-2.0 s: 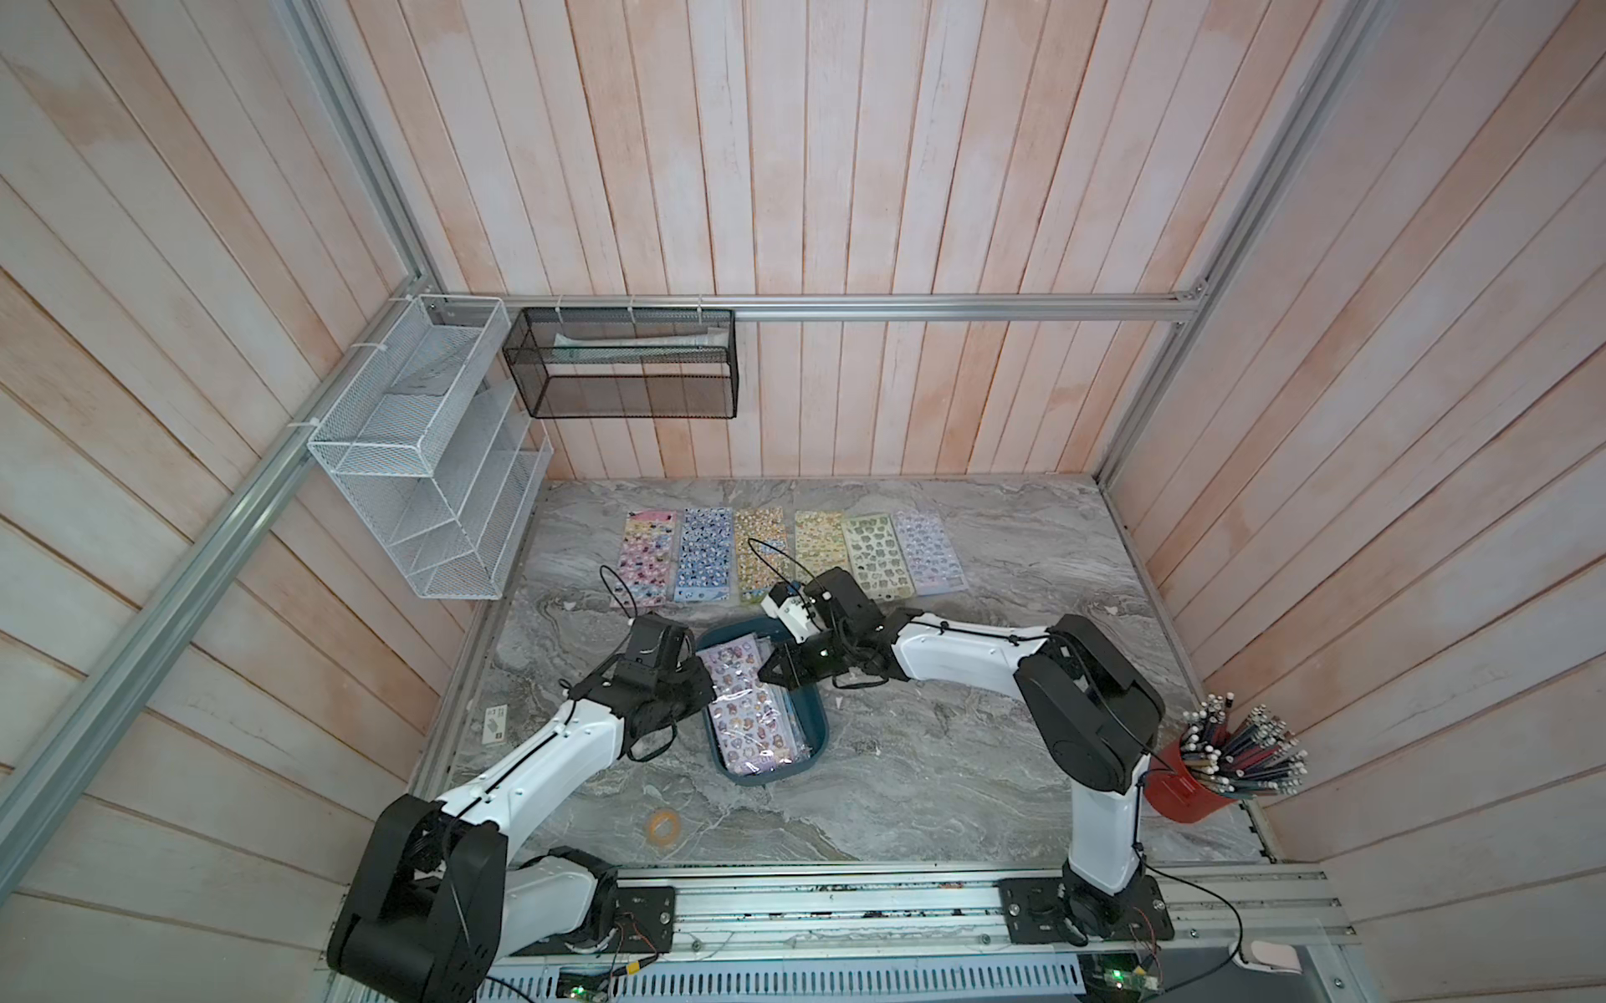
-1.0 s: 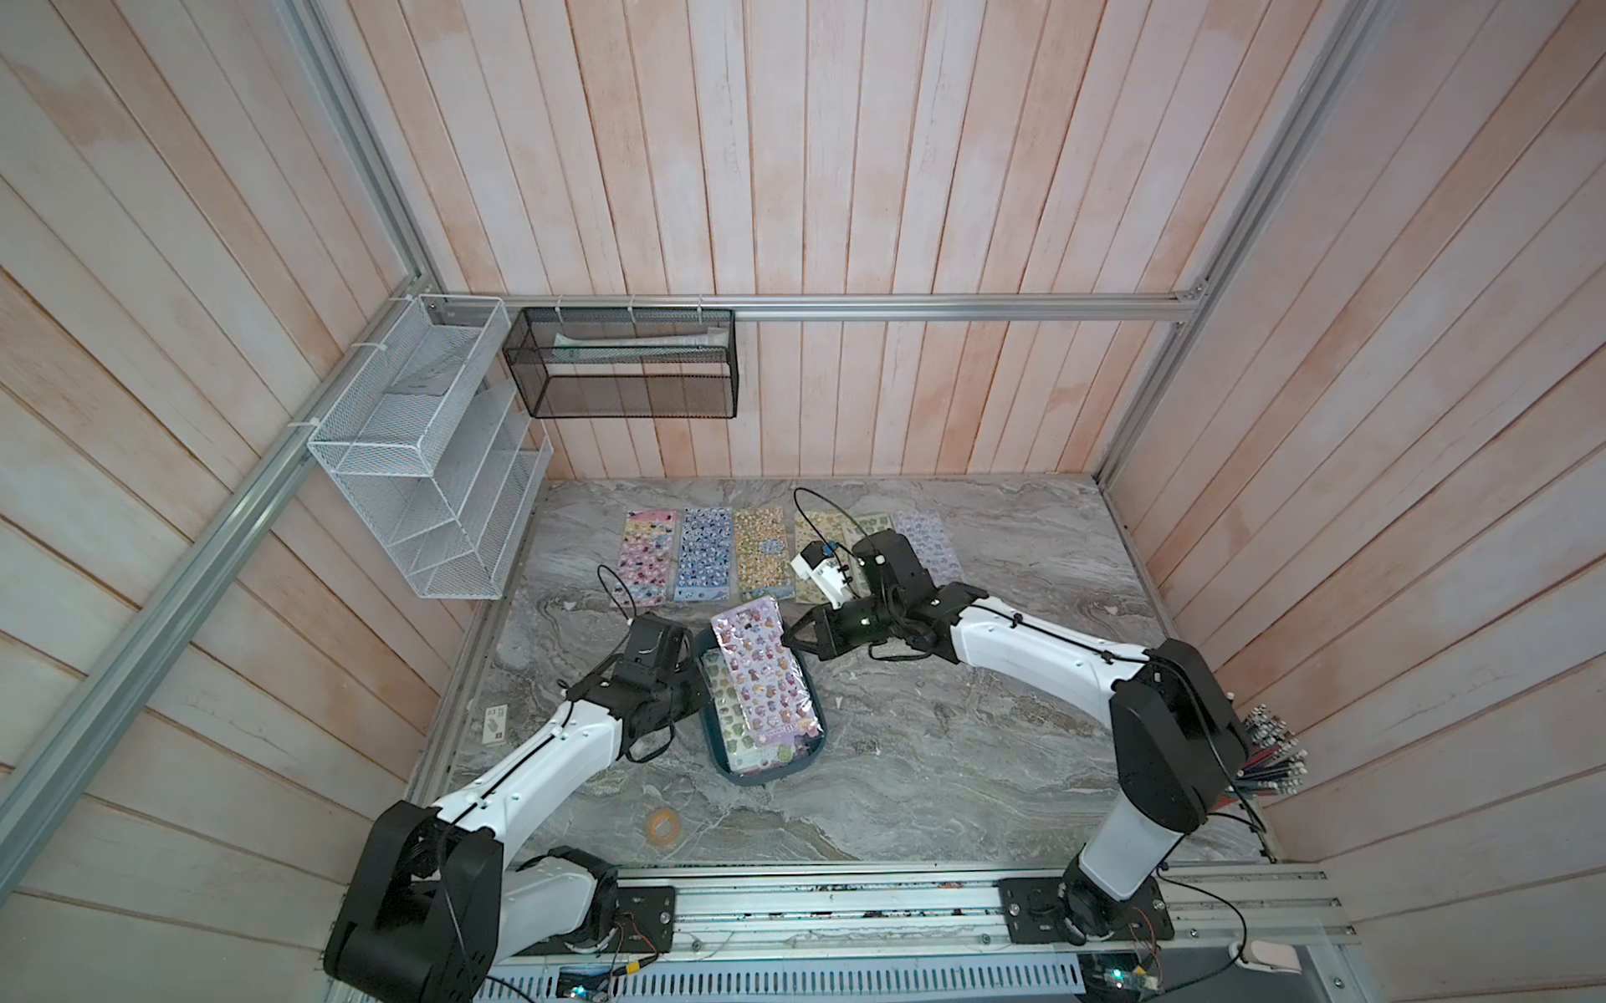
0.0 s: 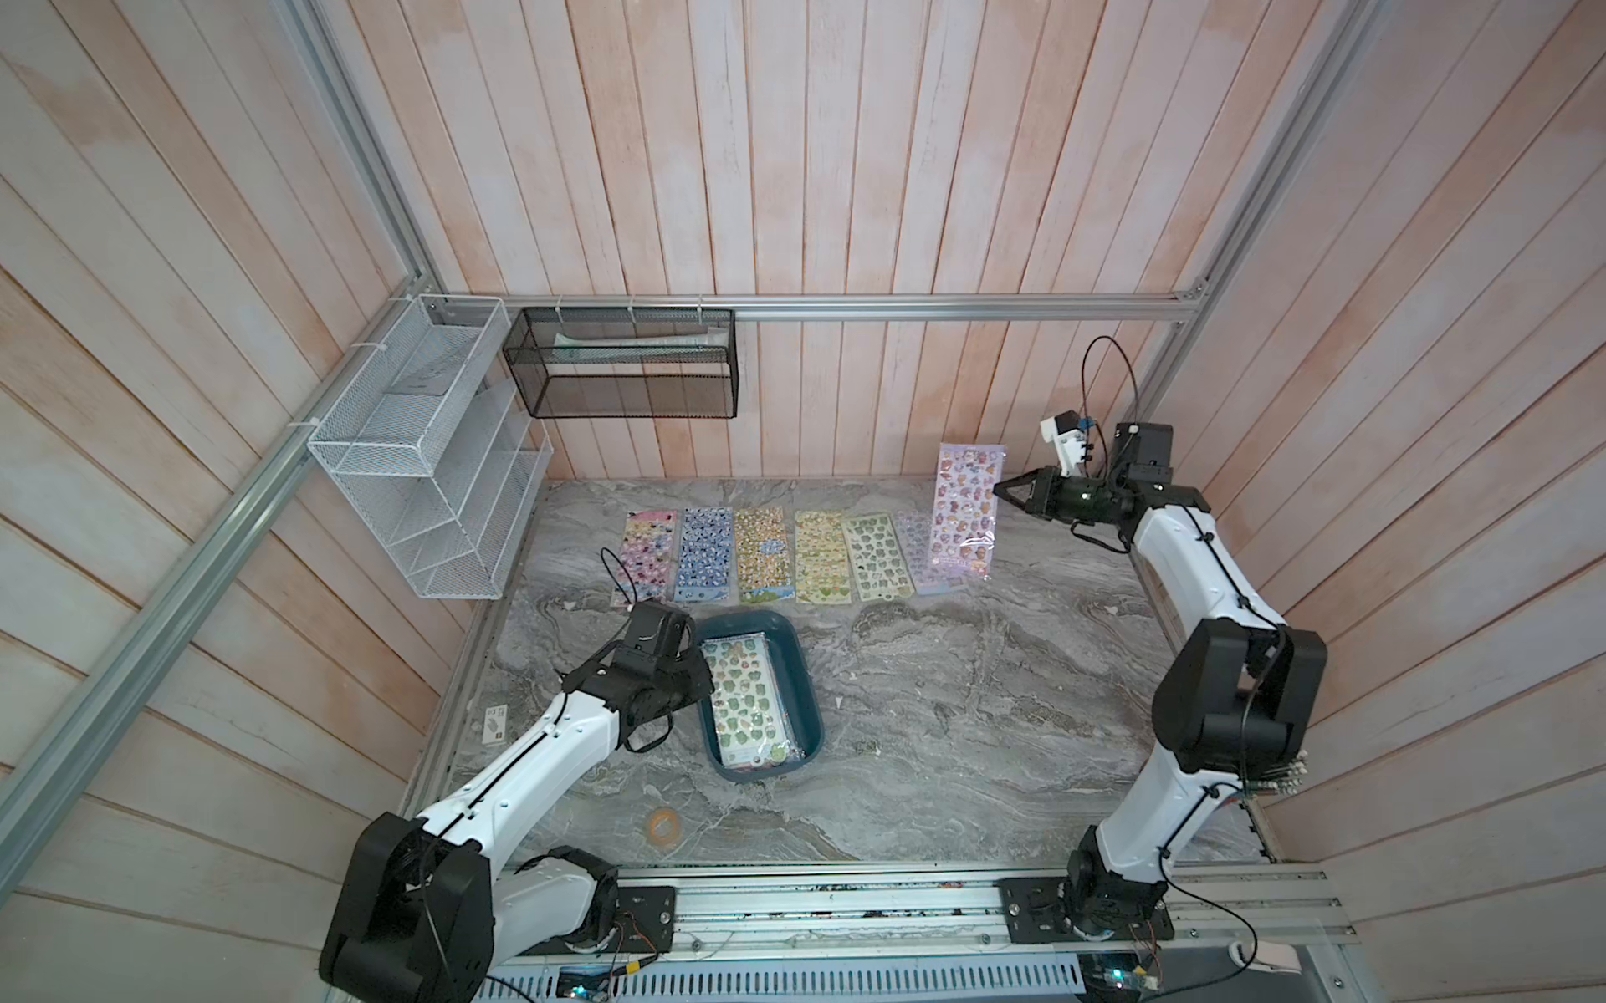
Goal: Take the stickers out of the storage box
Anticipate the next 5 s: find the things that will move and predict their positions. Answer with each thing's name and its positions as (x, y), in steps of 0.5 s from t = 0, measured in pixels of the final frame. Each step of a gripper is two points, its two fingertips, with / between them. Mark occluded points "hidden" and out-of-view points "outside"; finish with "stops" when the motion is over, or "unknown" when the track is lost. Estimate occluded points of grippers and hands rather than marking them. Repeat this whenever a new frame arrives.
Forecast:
teal storage box: (755, 695) (753, 687) (753, 687) (753, 687) (748, 685) (748, 685) (759, 656) (767, 677) (773, 698) stops
pink-purple sticker sheet: (964, 512) (994, 519) (1014, 539) (1004, 537) (990, 544) (979, 549) (979, 549) hidden hidden (979, 549) (979, 549)
green and white sticker sheet: (748, 700) (745, 695) (748, 695) (748, 695) (741, 690) (740, 690) (754, 661) (763, 682) (770, 703) stops
robot's left gripper: (698, 679)/(701, 678) (697, 670)/(700, 669) (697, 671)/(701, 670) (696, 670)/(699, 669) (691, 669)/(694, 668) (691, 669)/(694, 668) (705, 640)/(709, 639) (706, 650)/(709, 649) (718, 682)/(721, 681) (716, 690)/(719, 689) (708, 695)/(710, 693)
robot's right gripper: (993, 490)/(993, 490) (1017, 500)/(1018, 500) (1037, 520)/(1038, 520) (1024, 516)/(1025, 516) (1006, 520)/(1008, 520) (994, 517)/(1009, 516) (999, 472)/(1019, 484) (929, 485)/(947, 492) (827, 554)/(845, 555) (795, 618)/(801, 617) (772, 655)/(779, 652)

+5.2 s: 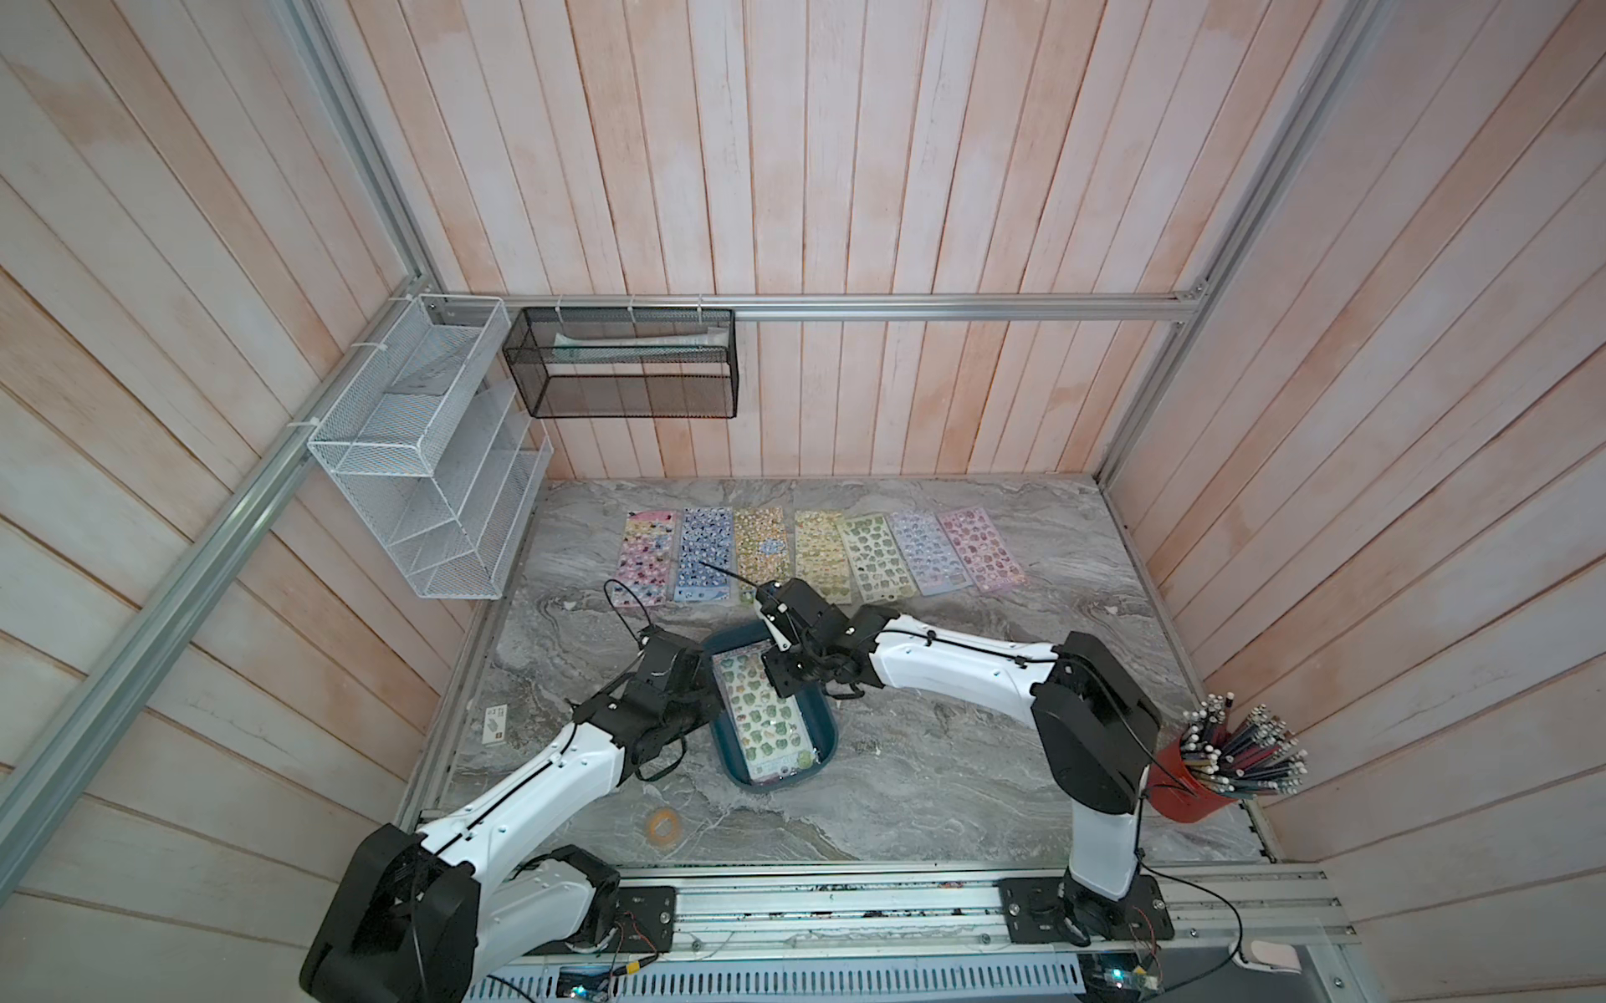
green and white sticker sheet: (765, 710) (765, 713) (762, 714) (761, 711) (765, 709) (773, 698) (789, 671) (901, 597) (958, 627) (1004, 651) (1013, 650)
robot's right gripper: (773, 669)/(780, 666) (762, 695)/(783, 683) (753, 696)/(779, 681) (752, 690)/(771, 681) (764, 681)/(774, 677) (779, 682)/(780, 682) (795, 644)/(795, 644) (910, 565)/(911, 565) (999, 594)/(1000, 594) (1023, 619)/(1024, 619) (1045, 619)/(1049, 619)

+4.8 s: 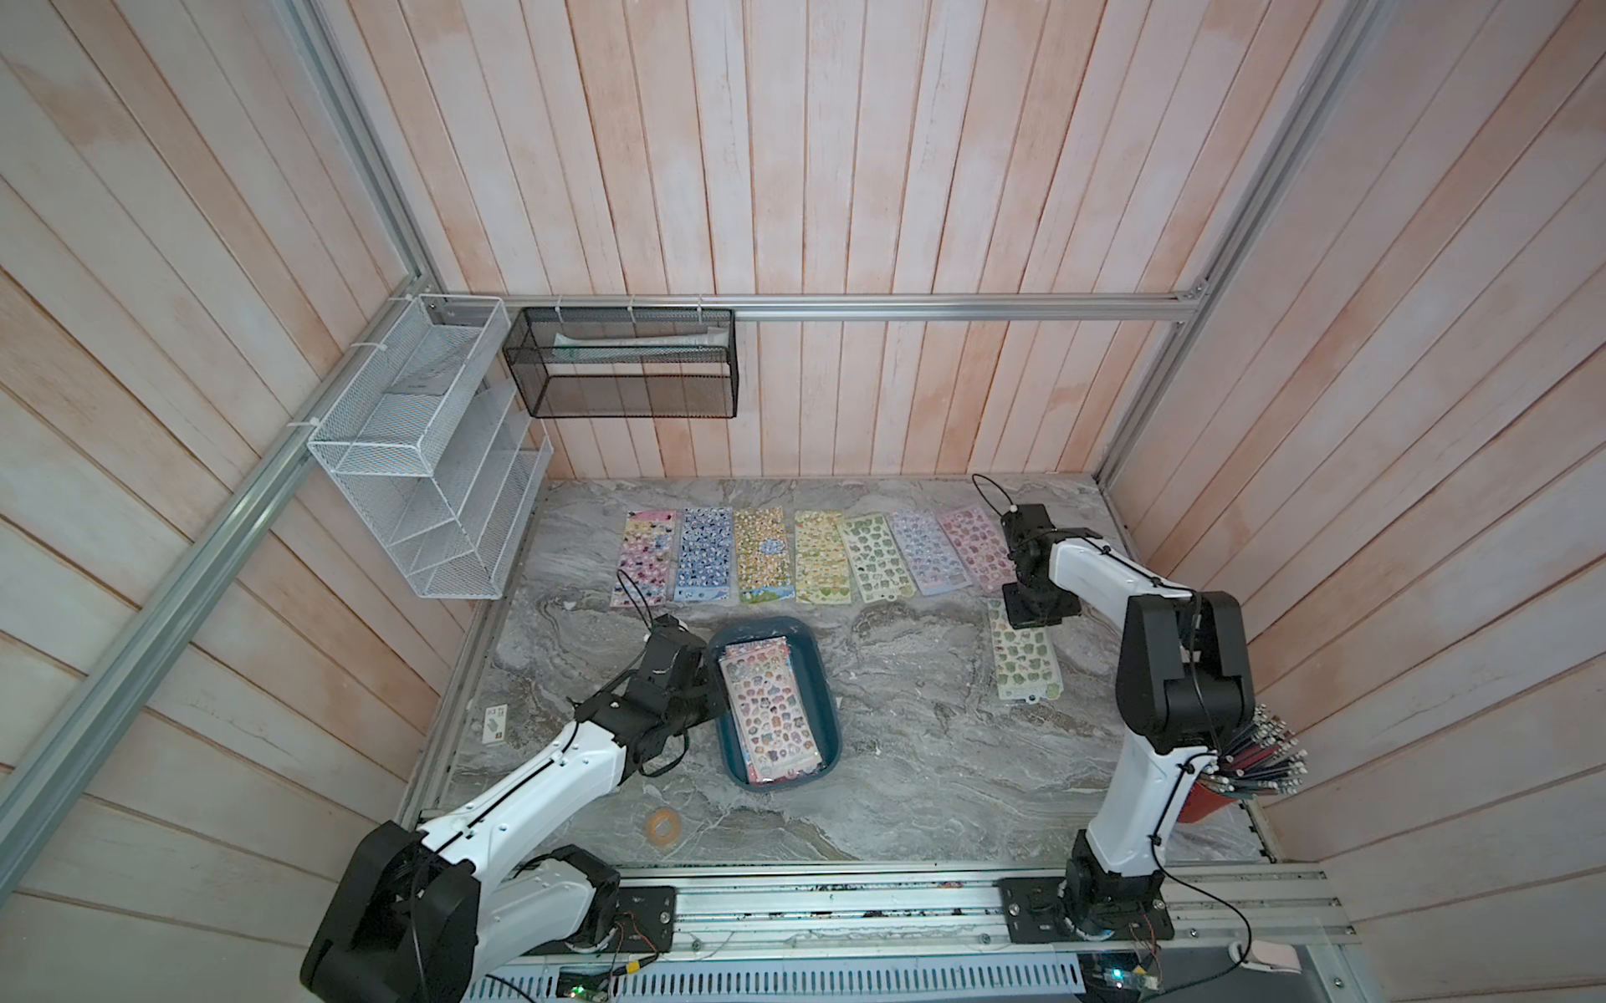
green and white sticker sheet: (1024, 649) (991, 652) (991, 652) (991, 652) (1011, 650) (1039, 654) stops
robot's right gripper: (1042, 622)/(1043, 622) (1039, 618)/(1062, 614) (989, 594)/(1003, 594) (969, 644)/(978, 646) (986, 645)/(995, 648) (1015, 650)/(1024, 654) (1021, 644)/(1030, 647) (1015, 633)/(1025, 637) (1005, 564)/(1026, 571) (845, 606)/(862, 602) (774, 681)/(786, 676)

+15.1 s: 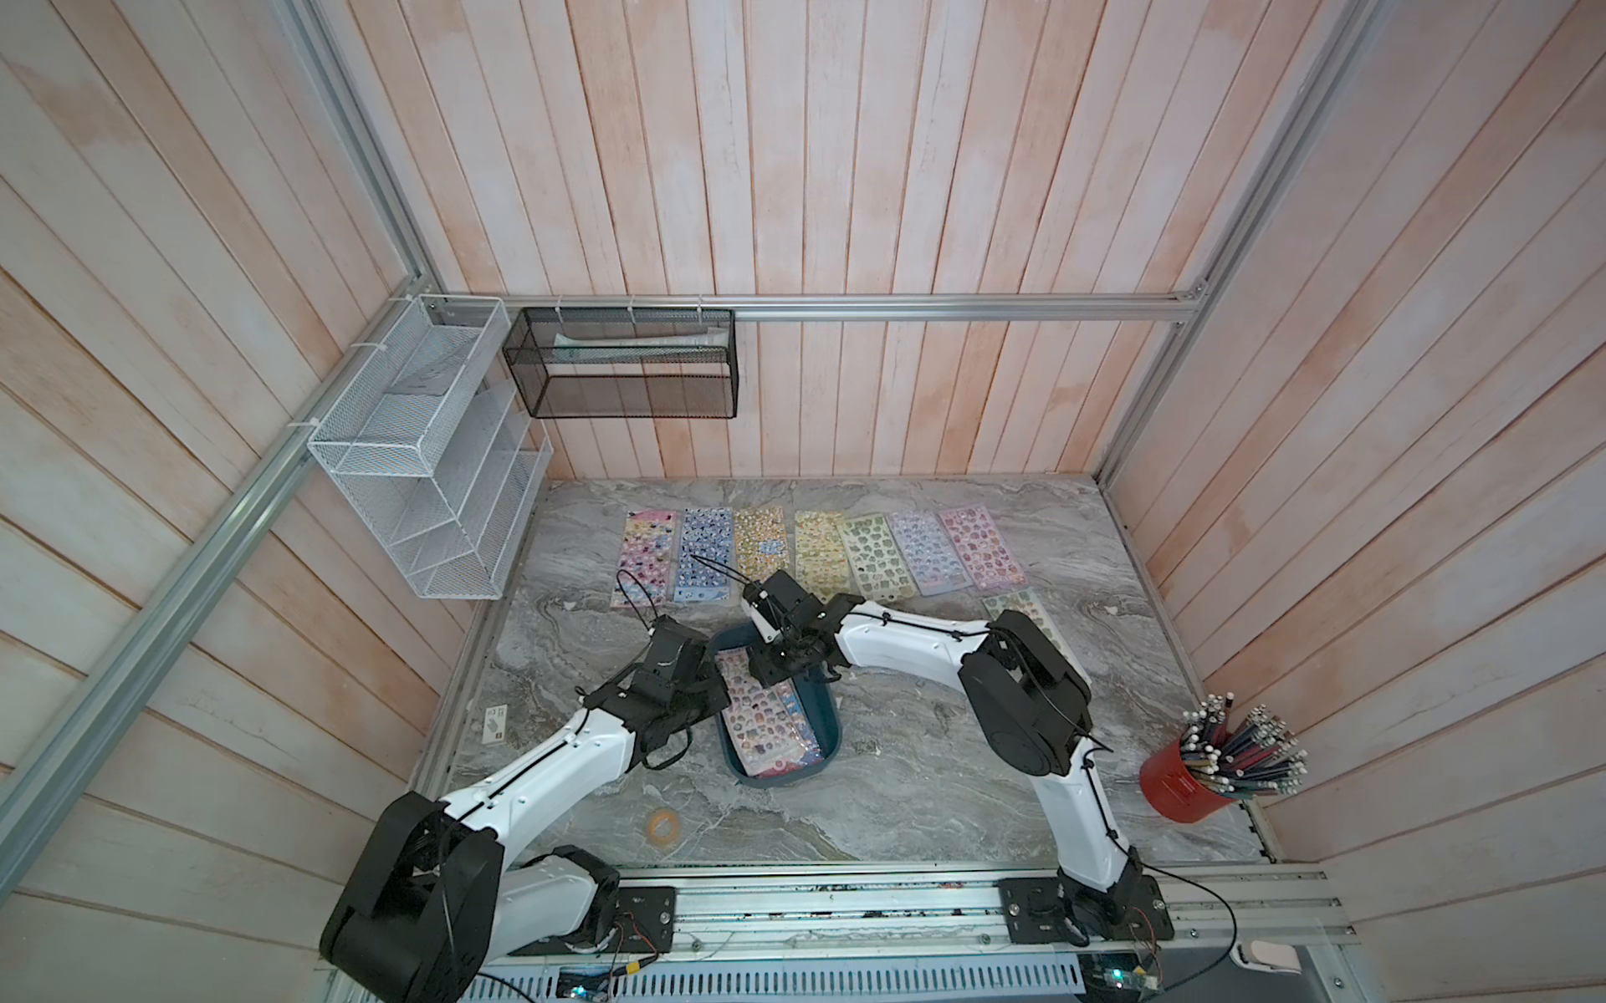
robot's left gripper: (715, 689)/(718, 688) (715, 689)/(718, 687) (715, 689)/(718, 687) (715, 689)/(718, 687) (718, 688)/(721, 687) (718, 688)/(721, 687) (707, 683)/(718, 678) (704, 656)/(731, 648) (728, 681)/(756, 674) (728, 697)/(758, 688) (730, 699)/(760, 689)
robot's right gripper: (751, 673)/(774, 661) (752, 665)/(769, 658) (756, 659)/(767, 654) (765, 652)/(766, 651) (776, 663)/(776, 663) (779, 664)/(791, 659) (773, 658)/(797, 647) (797, 665)/(819, 655) (809, 679)/(825, 672) stops

